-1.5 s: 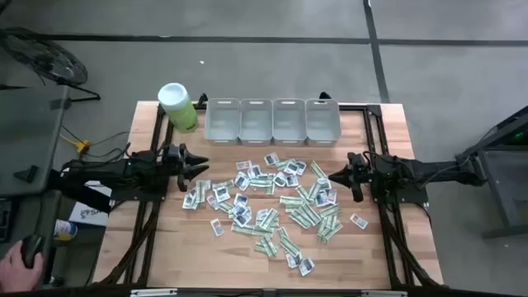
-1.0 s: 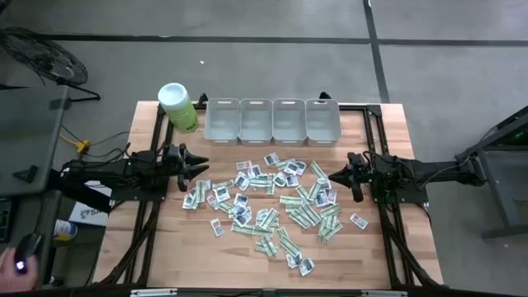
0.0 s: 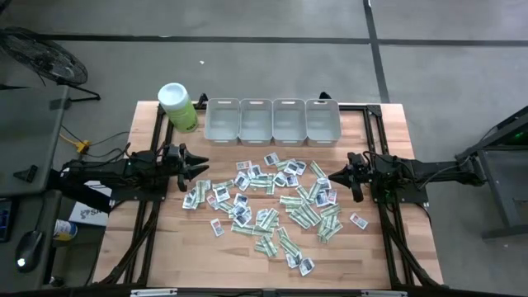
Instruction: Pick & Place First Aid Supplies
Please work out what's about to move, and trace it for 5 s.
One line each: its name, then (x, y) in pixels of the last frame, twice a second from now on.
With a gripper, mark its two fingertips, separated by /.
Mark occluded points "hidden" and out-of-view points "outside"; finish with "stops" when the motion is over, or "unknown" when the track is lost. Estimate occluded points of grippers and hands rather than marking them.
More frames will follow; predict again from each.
robot's right gripper: (328, 178)/(328, 178) (328, 178)/(328, 178) (328, 178)/(328, 178) (332, 184)/(332, 183) (331, 179)/(331, 179) (323, 174)/(323, 173) (321, 172)/(321, 171) (311, 171)/(310, 170) (314, 168)/(310, 159) stops

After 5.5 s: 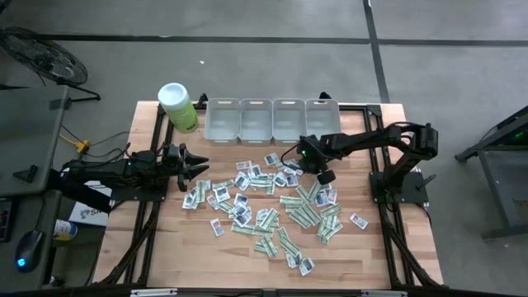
green-white wrapped bandage: hidden hidden (318, 163) hidden (316, 124) stops
robot's right gripper: (312, 169)/(309, 163) (311, 168)/(311, 167) (318, 158)/(318, 157) (315, 125)/(315, 125) (321, 119)/(321, 119) (319, 122)/(320, 120) (322, 123)/(323, 117) (318, 141)/(320, 135) (308, 160)/(314, 156) (306, 165)/(312, 162) (304, 168)/(310, 166)

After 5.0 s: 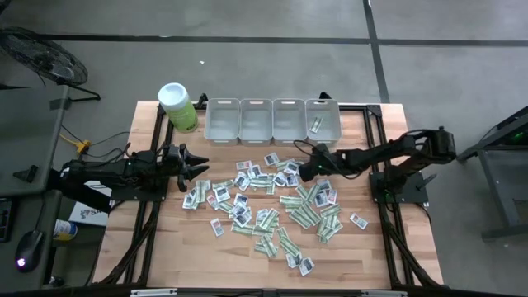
blue-white wipe packet: (299, 167) (299, 167) (299, 167) (299, 167) (298, 167) (297, 161) (297, 145) (301, 124) (297, 129) (293, 135) (292, 136)
robot's right gripper: (304, 168)/(310, 166) (301, 167)/(306, 165) (297, 166)/(306, 163) (298, 166)/(303, 164) (300, 167)/(300, 167) (300, 161)/(300, 161) (299, 136)/(299, 136) (301, 121)/(301, 121) (297, 125)/(297, 124) (297, 125)/(300, 121) (315, 139)/(319, 135)

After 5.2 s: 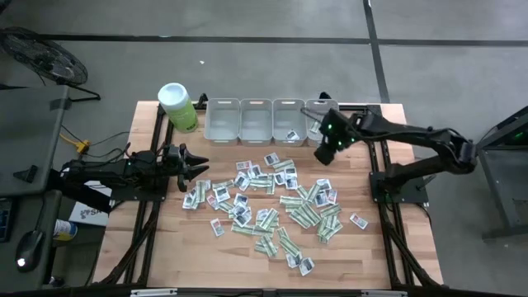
green-white wrapped bandage: (330, 210) (330, 210) (330, 210) (330, 210) hidden hidden hidden hidden hidden hidden (326, 160)
robot's right gripper: (320, 153)/(325, 148) (330, 178)/(335, 174) (340, 198)/(346, 194) (338, 206)/(347, 201) (337, 209)/(346, 204) (335, 209)/(343, 205) (335, 211)/(343, 207) (337, 209)/(342, 207) (344, 207)/(344, 207) (339, 193)/(339, 192) (336, 156)/(336, 156)

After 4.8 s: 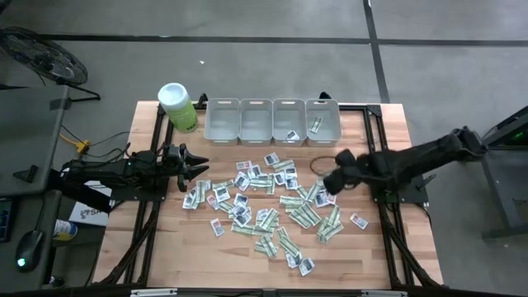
green-white wrapped bandage: (328, 175) (323, 138) (325, 123) stops
robot's right gripper: (336, 172)/(336, 172) (331, 134)/(331, 134) (331, 117)/(331, 117) (333, 120)/(333, 120) (331, 121)/(331, 120) (332, 121)/(337, 115) (333, 158)/(337, 154) (337, 184)/(341, 180) (336, 205)/(340, 201) (336, 212)/(340, 207) (339, 211)/(341, 209)

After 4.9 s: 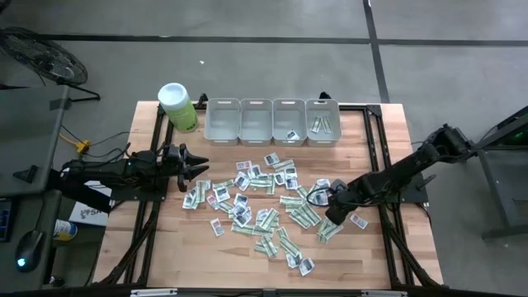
green-white wrapped bandage: (334, 216) hidden hidden (317, 124) (320, 124) (325, 123) (325, 126) stops
robot's right gripper: (338, 211)/(341, 208) (343, 210)/(343, 210) (337, 182)/(337, 182) (331, 143)/(331, 143) (322, 112)/(322, 112) (331, 118)/(331, 118) (331, 125)/(331, 123) (336, 134)/(343, 130) (347, 172)/(351, 167) (360, 203)/(361, 197) (352, 213)/(352, 207)

